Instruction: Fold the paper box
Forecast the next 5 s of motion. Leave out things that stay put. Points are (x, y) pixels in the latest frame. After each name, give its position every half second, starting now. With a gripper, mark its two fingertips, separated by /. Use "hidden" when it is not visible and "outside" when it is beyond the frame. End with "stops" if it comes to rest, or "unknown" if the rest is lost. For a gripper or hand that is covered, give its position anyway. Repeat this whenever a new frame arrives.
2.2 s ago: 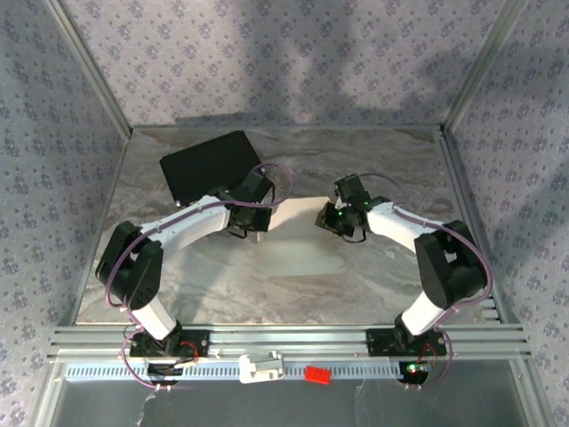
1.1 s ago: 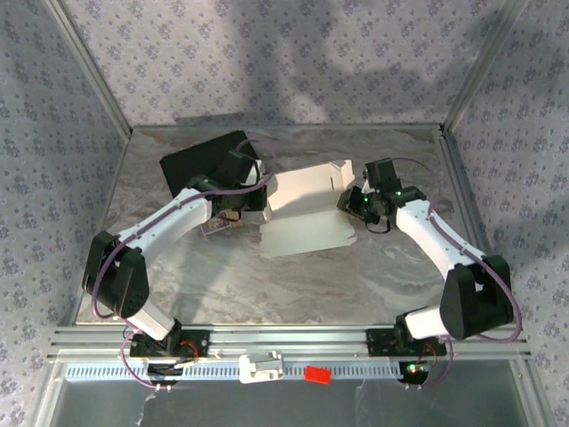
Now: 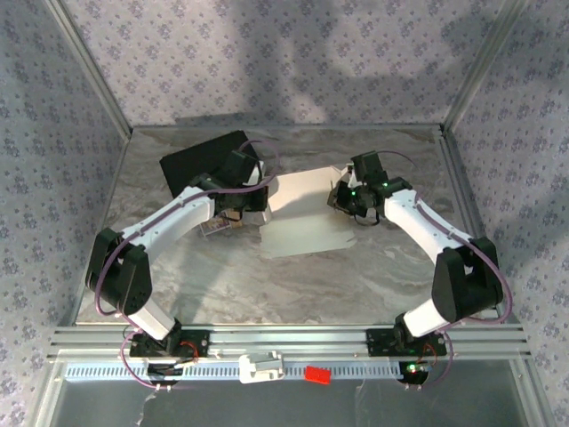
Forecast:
white cardboard box: (307, 213) (298, 174) (304, 156) (302, 156) (301, 159) (301, 163) (302, 165) (302, 166) (304, 172) (307, 178) (313, 184)
robot's left gripper: (263, 202)/(264, 202) (257, 173)/(257, 173) (273, 161)/(273, 161) (273, 163)/(273, 163) (273, 165)/(273, 165) (274, 168)/(274, 167) (274, 169)/(275, 168) (273, 168)/(273, 168) (272, 170)/(272, 169) (274, 175)/(275, 175) (278, 184)/(278, 184)
robot's right gripper: (329, 202)/(334, 205) (356, 123)/(363, 130) (354, 121)/(355, 127) (337, 124)/(339, 130) (331, 130)/(334, 136) (330, 134)/(336, 139) (328, 140)/(335, 142) (327, 143)/(334, 143) (328, 149)/(336, 147) (338, 160)/(340, 160) (339, 169)/(347, 169)

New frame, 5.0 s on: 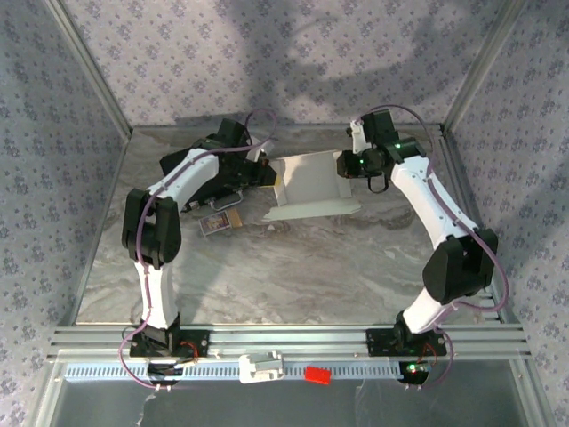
white cardboard box: (313, 184) (314, 185) (316, 186) (317, 186) (316, 194) (311, 207) (306, 221) (302, 227) (302, 225) (302, 220) (303, 214)
robot's left gripper: (278, 184)/(279, 184) (279, 182)/(280, 182) (280, 180)/(280, 180) (279, 179)/(279, 179) (283, 201)/(283, 201) (276, 229)/(277, 229) (272, 227)/(272, 227) (270, 223)/(270, 223) (269, 222)/(270, 222) (268, 212)/(268, 212) (266, 202)/(267, 202)
robot's right gripper: (339, 169)/(347, 169) (340, 169)/(350, 169) (341, 173)/(351, 173) (341, 175)/(351, 173) (345, 200)/(351, 199) (336, 225)/(343, 225) (337, 228)/(337, 228) (330, 229)/(336, 230) (331, 232)/(331, 232) (333, 216)/(334, 216) (333, 203)/(334, 203)

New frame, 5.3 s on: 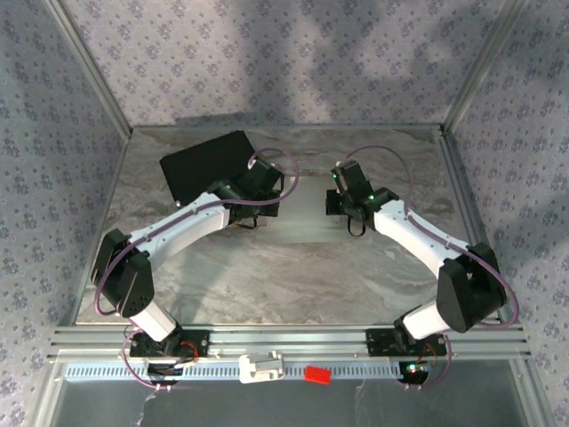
white cardboard box: (304, 211) (302, 208) (300, 209) (303, 210) (310, 209) (312, 212) (310, 215) (309, 221) (308, 228) (308, 235) (305, 239)
robot's left gripper: (267, 202)/(268, 202) (267, 203)/(268, 203) (267, 204)/(268, 204) (265, 205)/(266, 205) (270, 197)/(270, 197) (271, 197)/(272, 197) (270, 202)/(271, 202) (271, 216)/(272, 216) (274, 228)/(278, 228) (276, 229)/(278, 229) (272, 230)/(273, 230)
robot's right gripper: (335, 200)/(336, 200) (336, 199)/(336, 199) (337, 197)/(338, 197) (336, 201)/(337, 201) (338, 192)/(343, 192) (341, 195)/(342, 195) (343, 194)/(344, 194) (341, 215)/(342, 215) (341, 228)/(342, 228) stops

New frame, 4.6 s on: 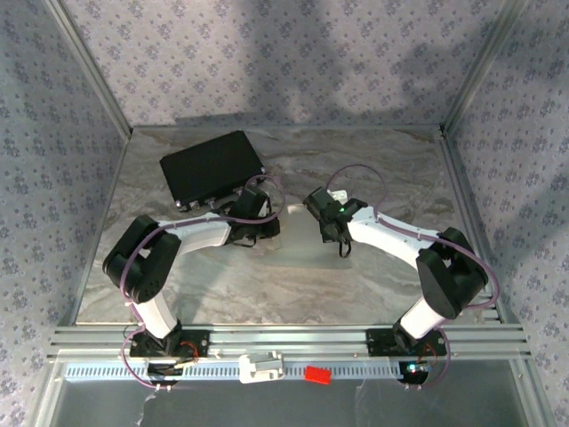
robot's left gripper: (277, 229)/(277, 229) (271, 230)/(271, 230) (269, 229)/(269, 228) (266, 229)/(268, 229) (259, 228)/(270, 227) (264, 228)/(274, 227) (267, 228)/(273, 227) (266, 228)/(267, 228) (263, 230)/(264, 230) (261, 228)/(274, 227) (258, 204)/(272, 200)

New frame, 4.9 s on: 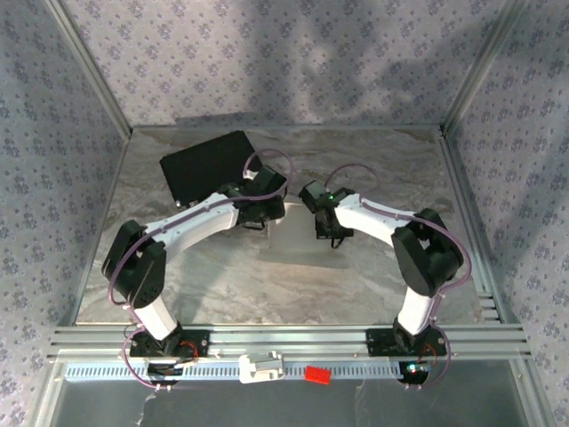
white cardboard box: (305, 236) (309, 225) (312, 222) (316, 218) (318, 215) (318, 215) (317, 215) (318, 225) (315, 217) stops
robot's left gripper: (263, 211)/(277, 208) (234, 189)/(246, 184) (230, 200)/(242, 195) (247, 208)/(258, 204) (254, 212)/(265, 207) (239, 201)/(249, 198) (230, 202)/(239, 198) (230, 209)/(239, 205) (233, 215)/(242, 212) (241, 219)/(252, 218) (257, 207)/(268, 210)
robot's right gripper: (336, 232)/(337, 232) (346, 242)/(347, 242) (340, 255)/(340, 256) (338, 240)/(348, 256) (343, 209)/(357, 225) (290, 186)/(311, 186) (292, 199)/(296, 199) (310, 186)/(311, 186) (319, 179)/(319, 182) (320, 156)/(329, 169) (365, 185)/(383, 187)

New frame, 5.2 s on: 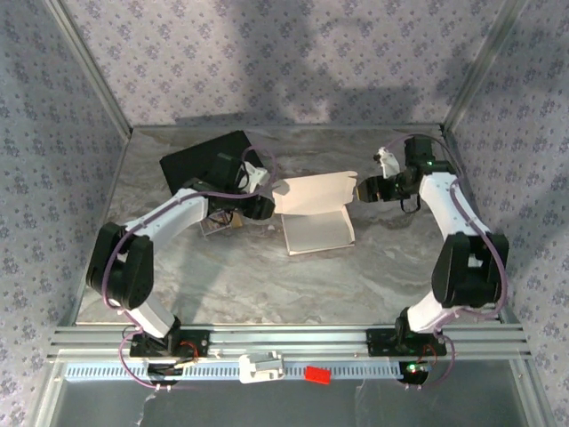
robot's left gripper: (262, 206)/(273, 210) (269, 201)/(279, 204) (275, 201)/(280, 204) (278, 198)/(280, 199) (274, 195)/(281, 200) (281, 203)/(285, 207) (285, 202)/(287, 205) (285, 203)/(286, 204) (284, 202)/(284, 203) (282, 201)/(283, 202) (279, 191)/(280, 191)
robot's right gripper: (359, 194)/(375, 192) (353, 189)/(365, 183) (348, 185)/(356, 180) (349, 189)/(356, 184) (349, 191)/(357, 186) (348, 191)/(356, 186) (349, 191)/(355, 187) (348, 191)/(355, 187) (353, 195)/(360, 191) (352, 197)/(358, 193) (350, 189)/(350, 189)

